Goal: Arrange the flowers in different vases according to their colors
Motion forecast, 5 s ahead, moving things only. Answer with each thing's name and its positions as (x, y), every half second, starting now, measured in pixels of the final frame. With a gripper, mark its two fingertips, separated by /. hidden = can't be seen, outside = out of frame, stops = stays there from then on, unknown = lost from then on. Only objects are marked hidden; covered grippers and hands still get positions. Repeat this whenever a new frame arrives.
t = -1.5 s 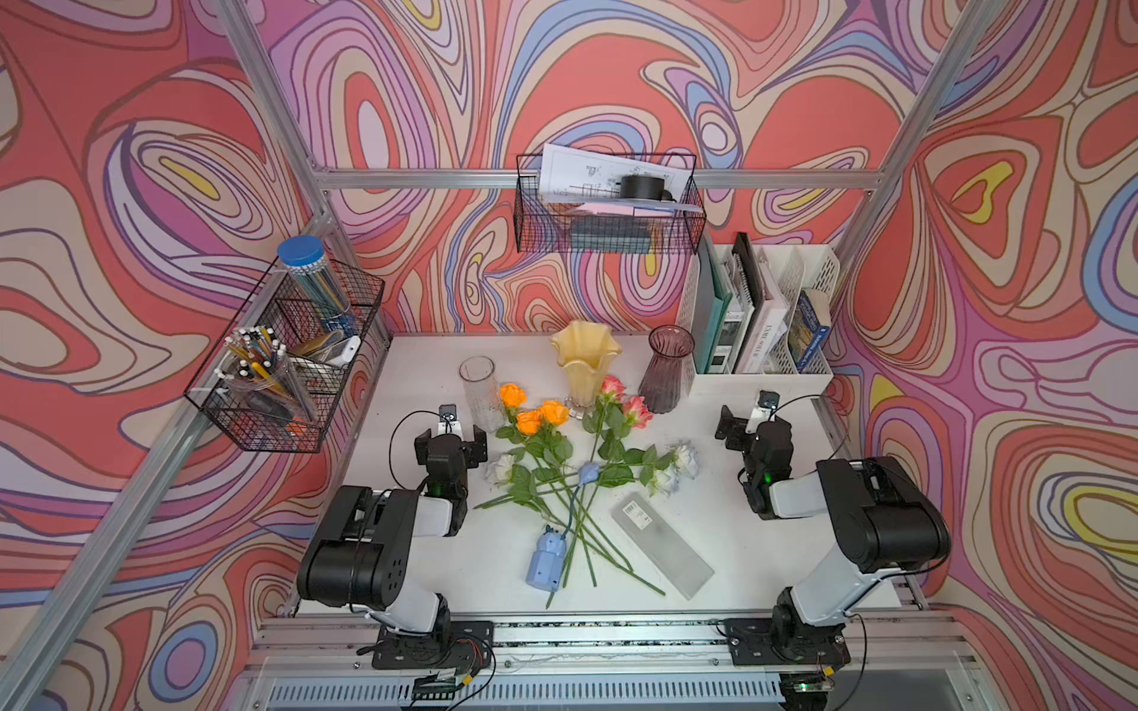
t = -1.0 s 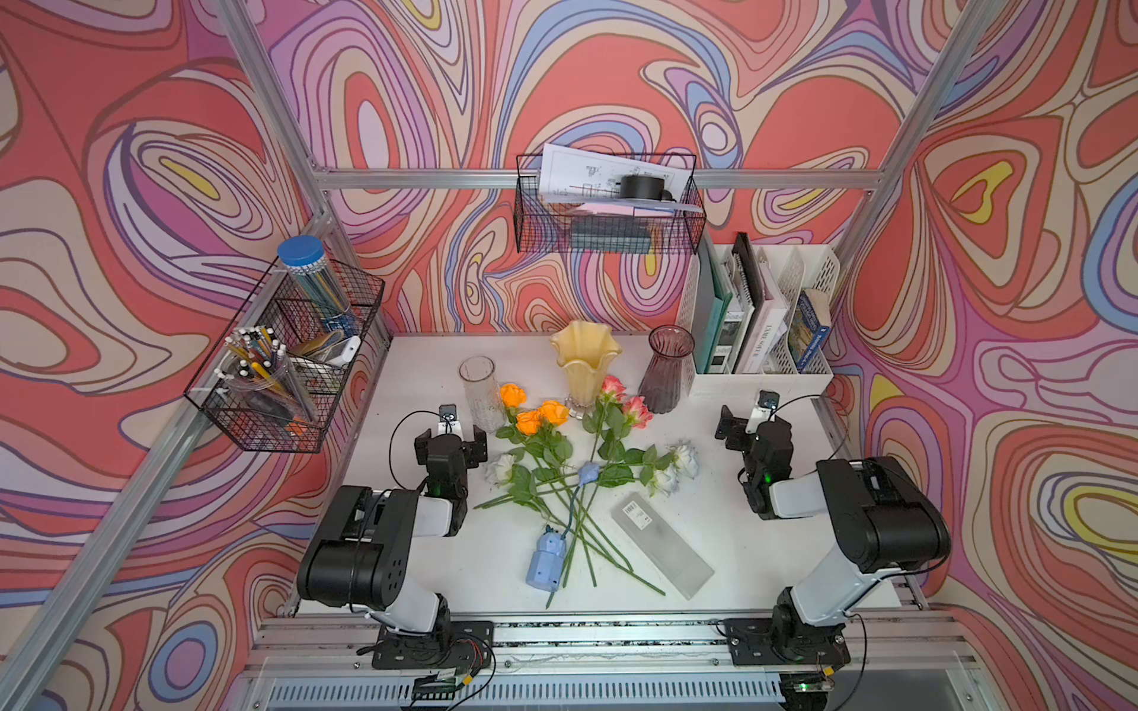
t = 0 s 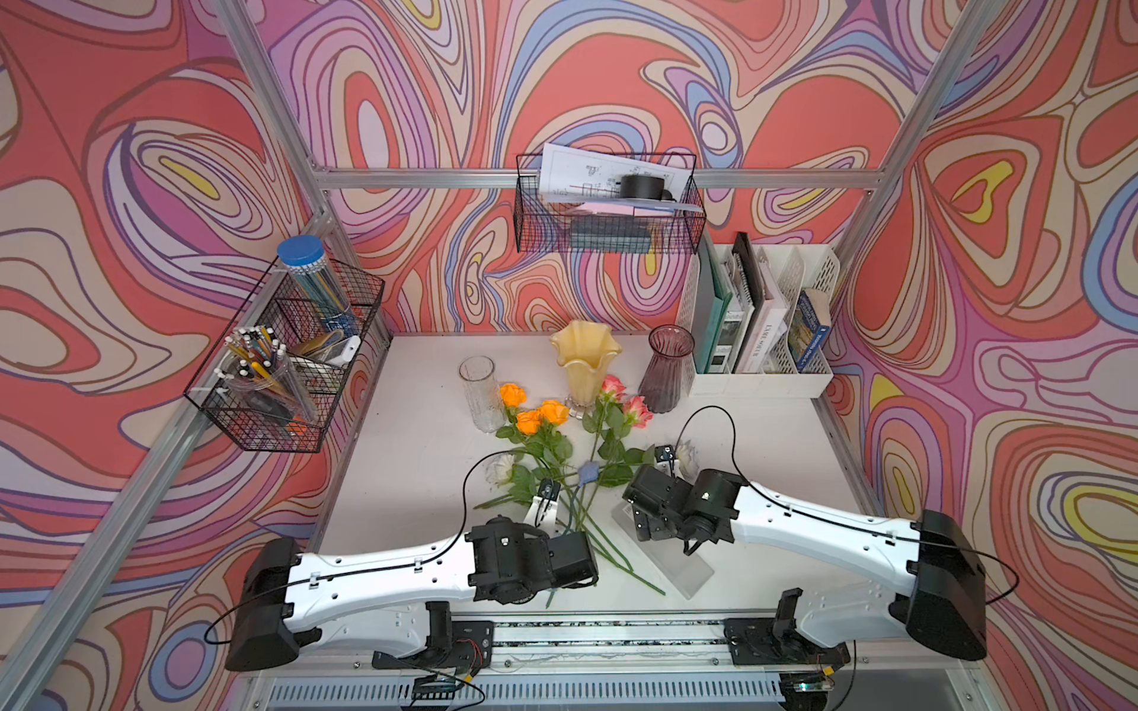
blue bottle with flower-shaped stalk: (555, 542) (555, 542) (555, 542) (555, 542) (545, 542) (515, 532) (466, 498) (390, 489) stops
translucent grey flat case: (662, 544) (662, 544) (662, 544) (664, 550) (669, 562) (679, 562) (725, 484) (790, 466) (772, 476) stops
robot's left gripper: (515, 534)/(562, 549) (508, 557)/(555, 565) (521, 562)/(562, 568) (518, 568)/(555, 572) (515, 567)/(550, 569) (501, 560)/(531, 558) (460, 535)/(491, 525) (391, 528)/(413, 502) (401, 511)/(432, 478) (443, 490)/(483, 471) (498, 509)/(531, 508)
robot's right gripper: (644, 517)/(692, 509) (646, 530)/(693, 523) (638, 515)/(683, 510) (620, 518)/(664, 512) (628, 536)/(672, 528) (647, 527)/(680, 523) (702, 437)/(738, 443) (788, 433)/(821, 448) (760, 423)/(801, 446) (632, 444)/(667, 451) (590, 487)/(608, 494)

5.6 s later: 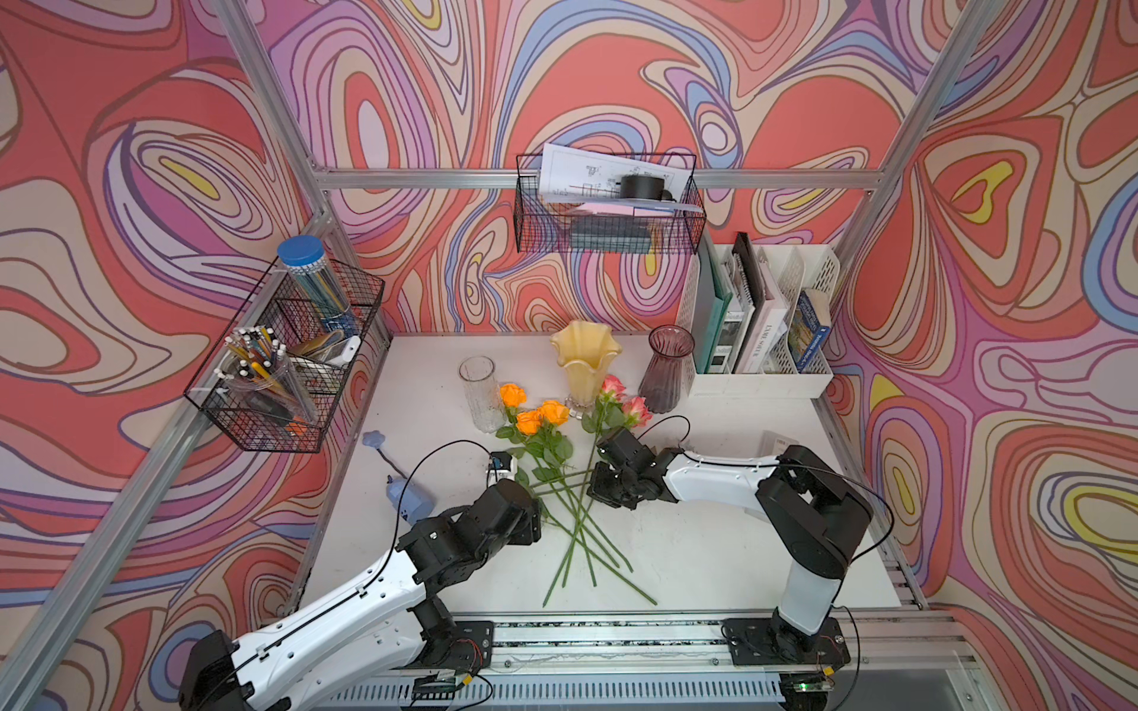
pink rose: (603, 475) (603, 460) (616, 404) (705, 262) (753, 186) (765, 167) (727, 218) (702, 268) (697, 281) stops
robot's left gripper: (508, 506)/(541, 507) (508, 507)/(540, 509) (514, 506)/(546, 508) (528, 502)/(560, 506) (539, 494)/(572, 499) (535, 496)/(566, 501) (532, 503)/(563, 507) (531, 501)/(563, 506) (532, 496)/(565, 501) (527, 502)/(560, 509) (526, 502)/(559, 508)
robot's right gripper: (590, 493)/(594, 495) (596, 484)/(597, 485) (591, 436)/(592, 436) (655, 306)/(657, 306) (724, 257)/(726, 257) (726, 228)/(728, 229) (706, 265)/(708, 265) (656, 324)/(690, 329) (652, 327)/(690, 330) (593, 439)/(614, 442) (585, 443)/(600, 446)

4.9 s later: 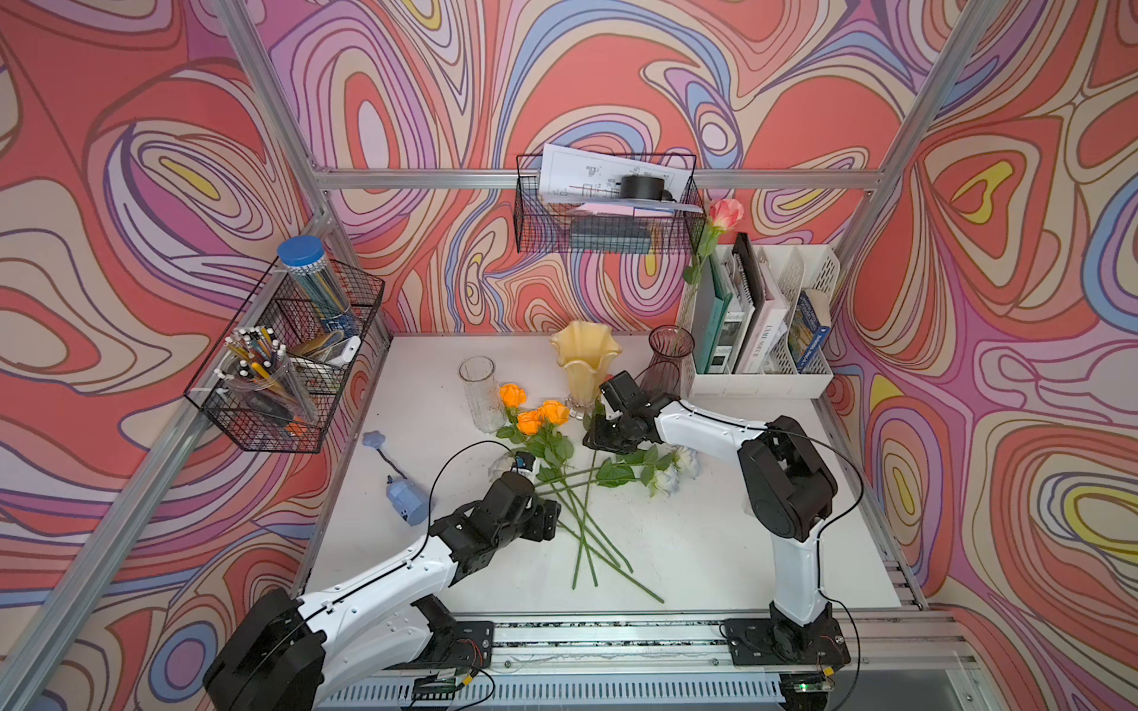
pink rose: (597, 448) (597, 448) (599, 421) (632, 398) (715, 250) (744, 191) (759, 194) (736, 239) (727, 299) stops
robot's left gripper: (527, 501)/(559, 508) (524, 504)/(556, 511) (523, 504)/(556, 510) (523, 504)/(556, 510) (523, 505)/(556, 512) (522, 508)/(555, 515) (523, 508)/(556, 514) (523, 508)/(556, 514) (539, 483)/(573, 493) (581, 451)/(608, 478) (578, 482)/(588, 504)
robot's right gripper: (585, 443)/(601, 446) (589, 450)/(590, 450) (592, 414)/(594, 414) (624, 406)/(625, 406) (683, 290)/(685, 290) (712, 228)/(715, 228) (740, 221)/(743, 221) (705, 272)/(707, 273) (681, 298)/(715, 305) (684, 311)/(724, 318) (688, 364)/(720, 369)

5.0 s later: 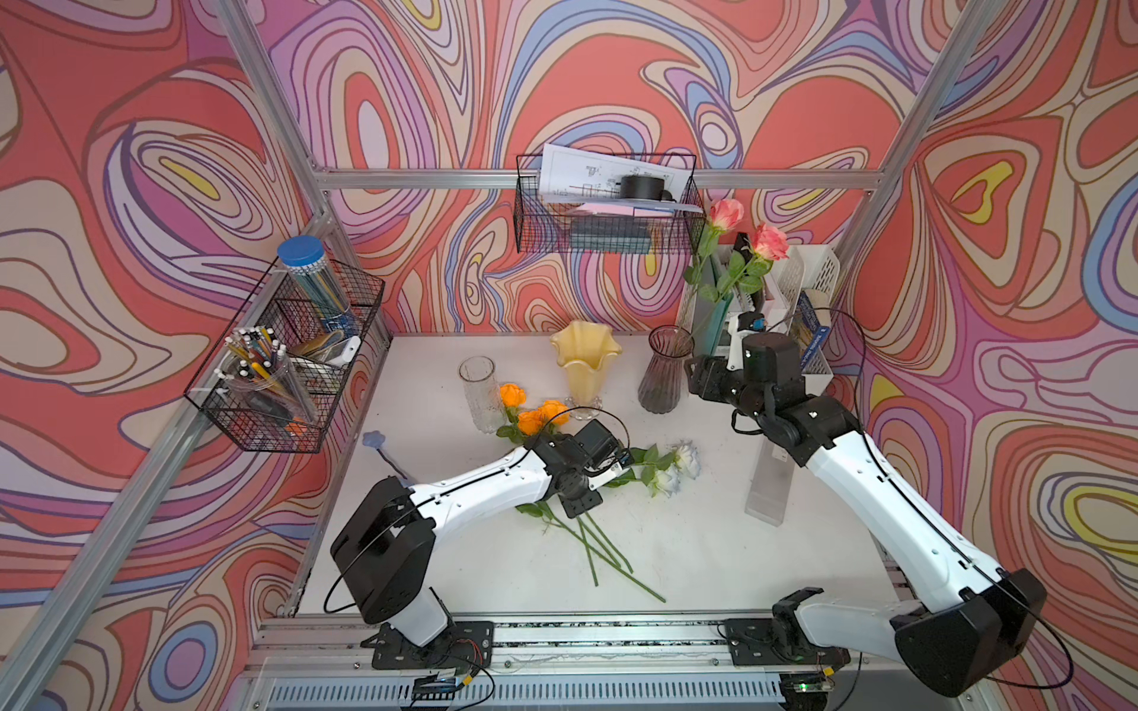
white rose: (605, 482) (605, 482) (605, 482) (605, 482) (608, 479) (631, 461) (655, 422) (677, 302) (585, 186) (603, 229) (619, 296)
robot's left gripper: (578, 482)/(588, 504) (582, 481)/(589, 500) (581, 476)/(586, 491) (583, 480)/(587, 489) (586, 485)/(586, 486) (610, 460)/(610, 461) (633, 421)/(633, 422) (655, 341)/(656, 342) (582, 224)/(583, 224) (603, 265)/(604, 266) (590, 317)/(604, 323)
robot's right gripper: (688, 363)/(720, 369) (695, 398)/(726, 404) (695, 404)/(726, 411) (697, 405)/(728, 412) (704, 405)/(735, 412) (719, 401)/(757, 409) (734, 394)/(773, 401) (742, 398)/(780, 401) (724, 397)/(759, 399) (709, 400)/(744, 402) (699, 404)/(732, 406)

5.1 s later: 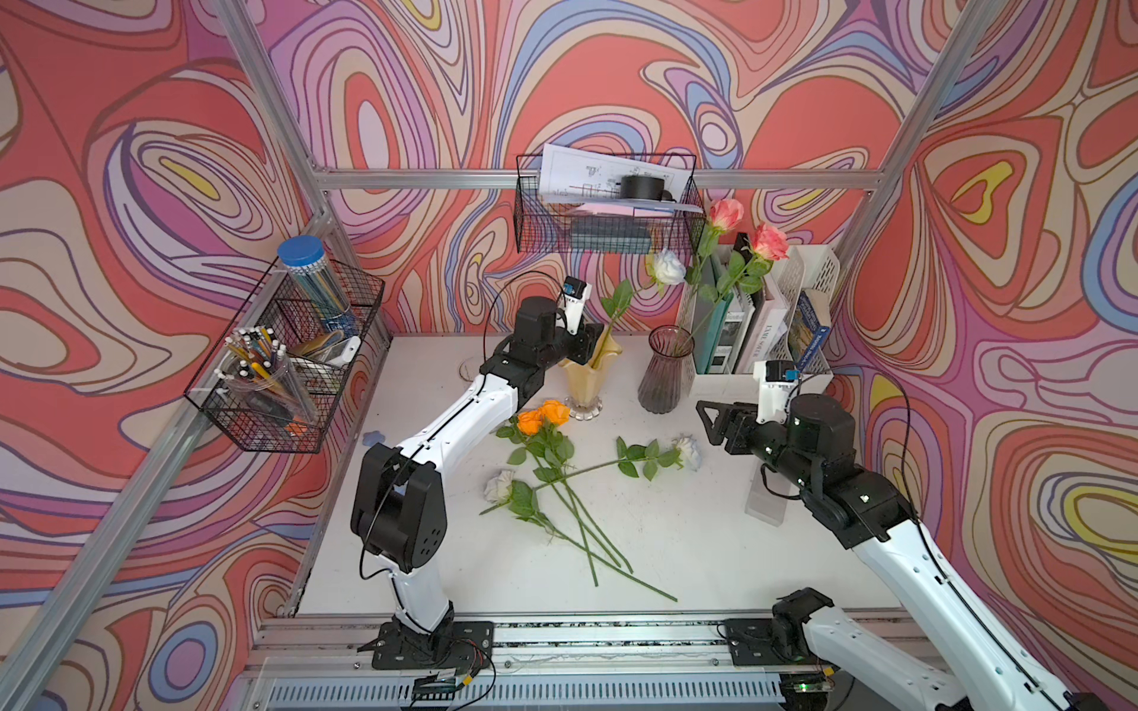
white rose: (622, 464) (622, 464) (622, 464) (622, 464) (622, 464) (631, 462) (669, 433) (692, 351) (657, 243) (622, 135) (629, 241)
robot's left gripper: (585, 318)/(604, 326) (583, 351)/(611, 374) (595, 456)/(605, 475) (601, 462)/(607, 478) (597, 467)/(600, 476) (600, 470)/(601, 471) (640, 442)/(641, 443) (694, 370)/(695, 372) (651, 282)/(652, 283) (607, 202)/(609, 203) (614, 284)/(615, 284)
robot's right gripper: (701, 404)/(733, 406) (706, 407)/(739, 409) (712, 417)/(747, 423) (721, 419)/(757, 426) (723, 419)/(758, 426) (724, 420)/(760, 428) (735, 418)/(770, 425) (736, 426)/(770, 427) (720, 437)/(750, 434) (710, 432)/(741, 429) (709, 430)/(740, 428)

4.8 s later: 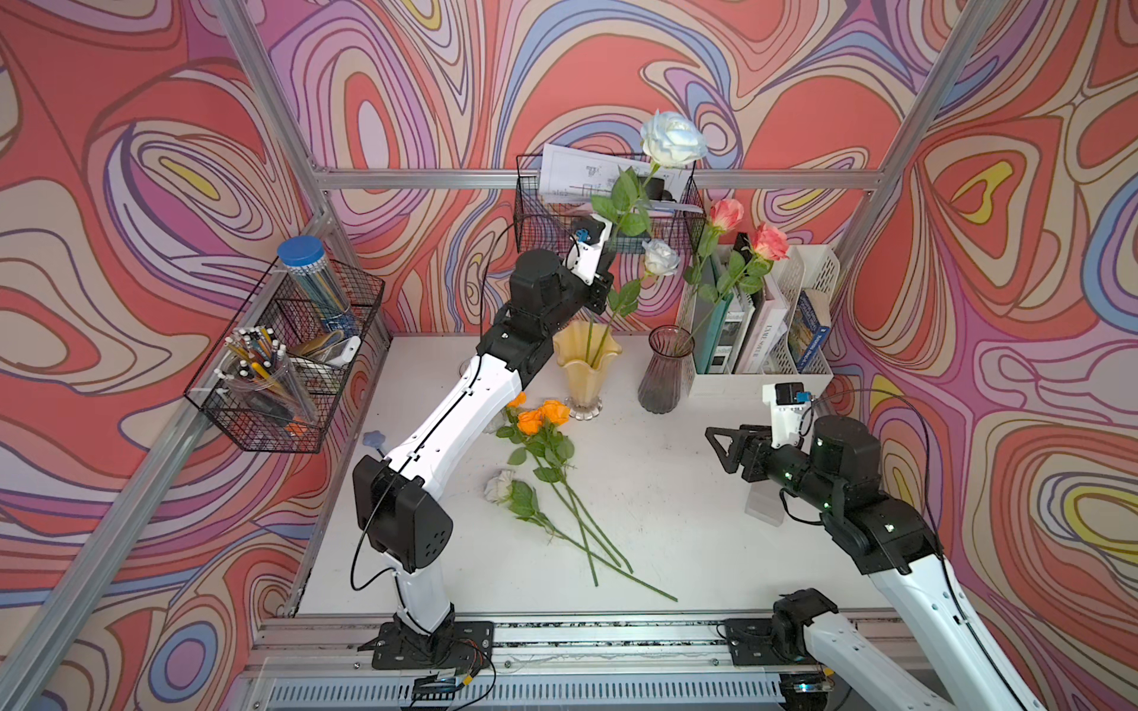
white rose: (631, 206) (626, 293) (665, 313) stops
white rose: (551, 524) (551, 524) (551, 524) (551, 524) (551, 524) (551, 524) (552, 524) (552, 523) (552, 521) (540, 502) (514, 453)
robot's left gripper: (614, 251)/(615, 252) (609, 294)/(620, 301) (569, 295)/(601, 308) (536, 406)/(570, 412) (464, 438)/(500, 430) (452, 437)/(486, 425) (453, 440)/(487, 430) (451, 442)/(485, 432) (449, 443)/(484, 434) (447, 442)/(482, 433) (405, 419)/(445, 408)
robot's right gripper: (710, 431)/(740, 428) (710, 430)/(740, 428) (709, 432)/(739, 429) (689, 441)/(714, 438) (597, 506)/(618, 487) (552, 540)/(571, 512) (551, 547)/(565, 521) (554, 547)/(563, 530) (559, 537)/(560, 535) (541, 511)/(542, 509) (520, 450)/(521, 449)

